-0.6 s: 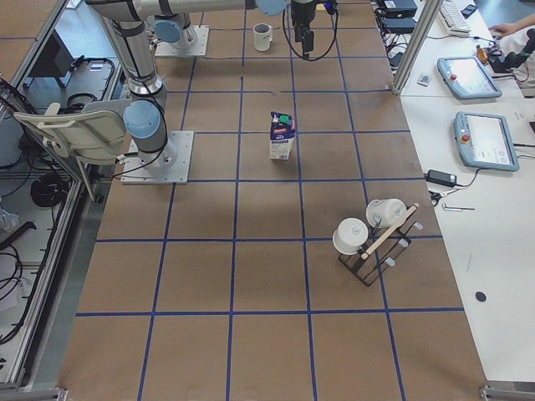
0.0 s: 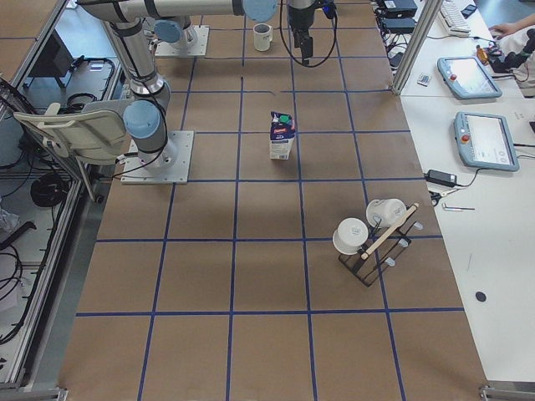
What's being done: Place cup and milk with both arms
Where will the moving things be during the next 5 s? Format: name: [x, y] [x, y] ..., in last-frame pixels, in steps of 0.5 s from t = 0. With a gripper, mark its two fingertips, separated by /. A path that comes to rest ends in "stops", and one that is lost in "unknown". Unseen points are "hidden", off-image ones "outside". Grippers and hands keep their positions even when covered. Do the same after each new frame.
left gripper: [305, 65]/[305, 58] [305, 65]/[305, 58] [305, 67]/[305, 59] [304, 74]/[304, 67] [304, 81]/[304, 74] [299, 97]/[299, 90] [292, 119]/[292, 111] [286, 133]/[286, 125] [285, 133]/[285, 125] [283, 134]/[283, 125] [287, 130]/[287, 122]
right gripper: outside outside outside outside outside outside outside [273, 38]/[274, 32] [292, 47]/[292, 42] [310, 56]/[310, 51] [312, 60]/[312, 55]

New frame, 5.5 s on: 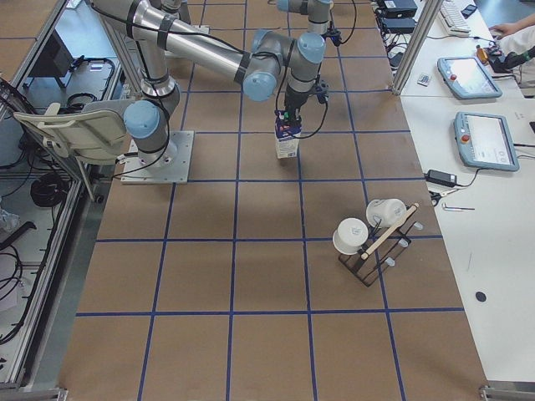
blue and white milk carton: [288, 134] [300, 120] [315, 101] [329, 84] [323, 84] [317, 85] stops
left gripper: [290, 127]/[290, 119] [303, 112]/[302, 104] [318, 94]/[318, 86] [332, 77]/[331, 69] [326, 78]/[326, 70] [321, 78]/[320, 71] [321, 75]/[320, 68] [327, 69]/[326, 61] [333, 62]/[332, 54] [325, 62]/[324, 54] [307, 66]/[306, 59]

